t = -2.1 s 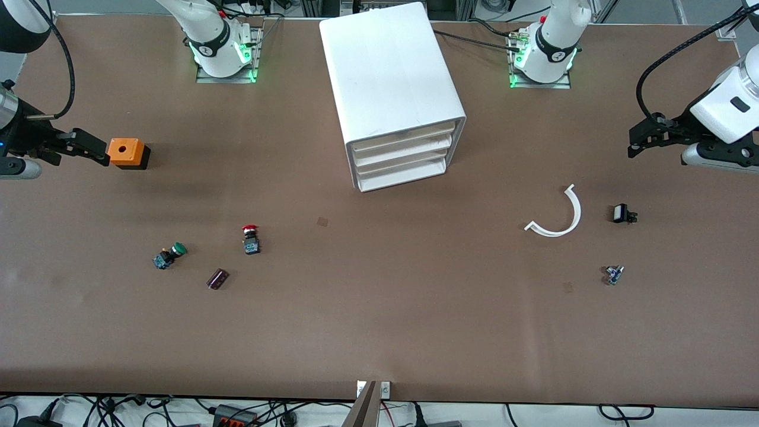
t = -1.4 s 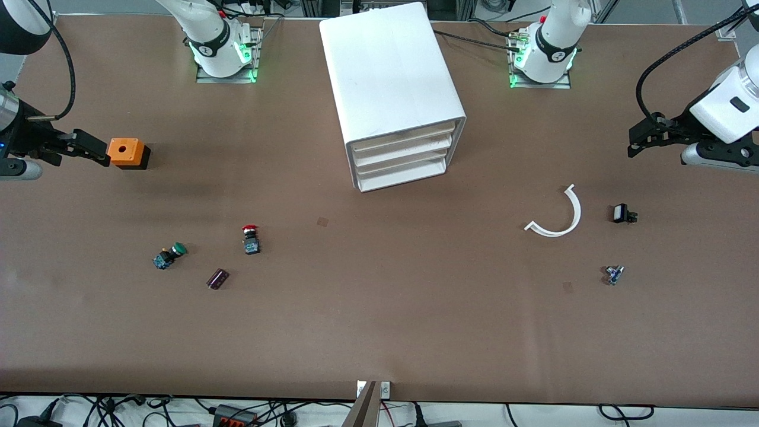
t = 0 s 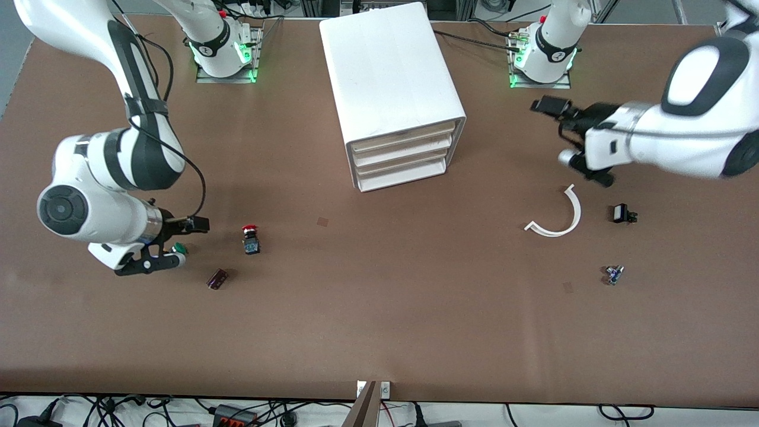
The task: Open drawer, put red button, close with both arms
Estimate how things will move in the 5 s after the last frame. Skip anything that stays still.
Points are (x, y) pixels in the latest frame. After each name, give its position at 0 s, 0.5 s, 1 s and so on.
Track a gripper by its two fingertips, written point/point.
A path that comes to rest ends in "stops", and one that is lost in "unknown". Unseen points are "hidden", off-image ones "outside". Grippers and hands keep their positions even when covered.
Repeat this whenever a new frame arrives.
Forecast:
red push button: (251, 240) (251, 240) (251, 240) (251, 240) (251, 240) (251, 240) (251, 241) (256, 242) (302, 221) (372, 200) (408, 182)
white drawer: (397, 116) (397, 116) (397, 116) (398, 119) (399, 125) (402, 141) (408, 172) stops
robot's left gripper: (535, 105)/(562, 122) (480, 154)/(490, 172) (438, 147)/(441, 163) (432, 143)/(433, 157) (427, 140)/(427, 146) (433, 166)/(433, 168) (440, 195)/(440, 202) (471, 196)/(478, 216) (503, 192)/(530, 209) (540, 211)/(579, 226) (555, 225)/(594, 236)
robot's right gripper: (165, 233)/(202, 228) (187, 251)/(222, 245) (217, 250)/(250, 241) (228, 248)/(258, 238) (235, 245)/(264, 235) (238, 244)/(261, 236) (243, 245)/(256, 240) (236, 263)/(250, 257) (297, 242)/(311, 233) (361, 219)/(375, 209) (391, 202)/(405, 194)

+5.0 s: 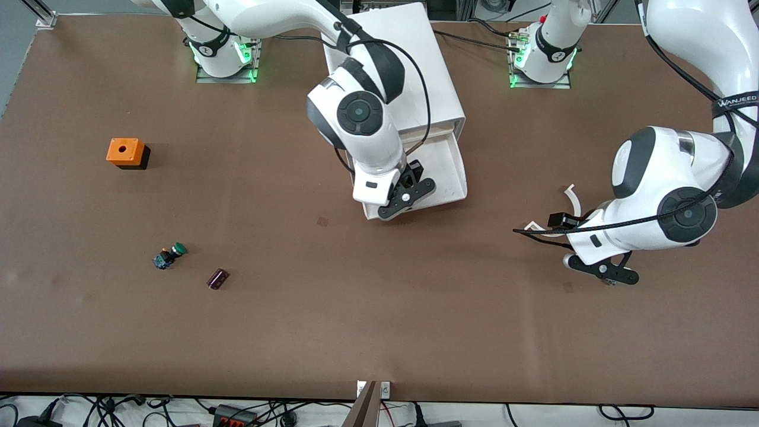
white drawer: (408, 172) (408, 172) (408, 172) (408, 172) (408, 172) (407, 164) (404, 148) (401, 132) (397, 116) stops
robot's left gripper: (555, 226)/(594, 236) (553, 227)/(592, 237) (553, 227)/(592, 237) (552, 227)/(591, 237) (525, 231)/(563, 234) (445, 245)/(479, 240) (402, 229)/(434, 220) (392, 191)/(423, 184) (383, 164)/(414, 158) (391, 172)/(422, 165) (462, 211)/(499, 206)
robot's right gripper: (392, 201)/(405, 193) (402, 192)/(414, 185) (398, 186)/(410, 179) (392, 190)/(418, 177) (338, 226)/(377, 219) (249, 248)/(289, 244) (183, 241)/(224, 239) (126, 238)/(169, 240) (63, 213)/(107, 217) (55, 194)/(100, 195) (66, 174)/(109, 174)

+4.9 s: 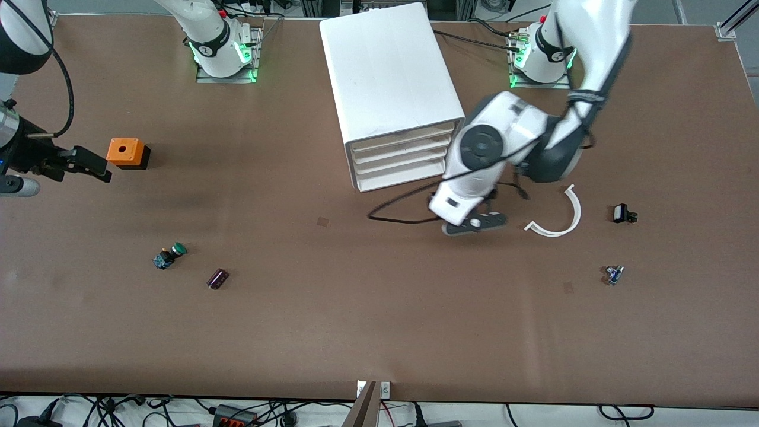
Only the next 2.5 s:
robot's left gripper: (438, 206)/(474, 200) (532, 210)/(574, 211) (601, 182)/(647, 190) (639, 147)/(687, 153) (625, 147)/(673, 156) (624, 149)/(672, 158)

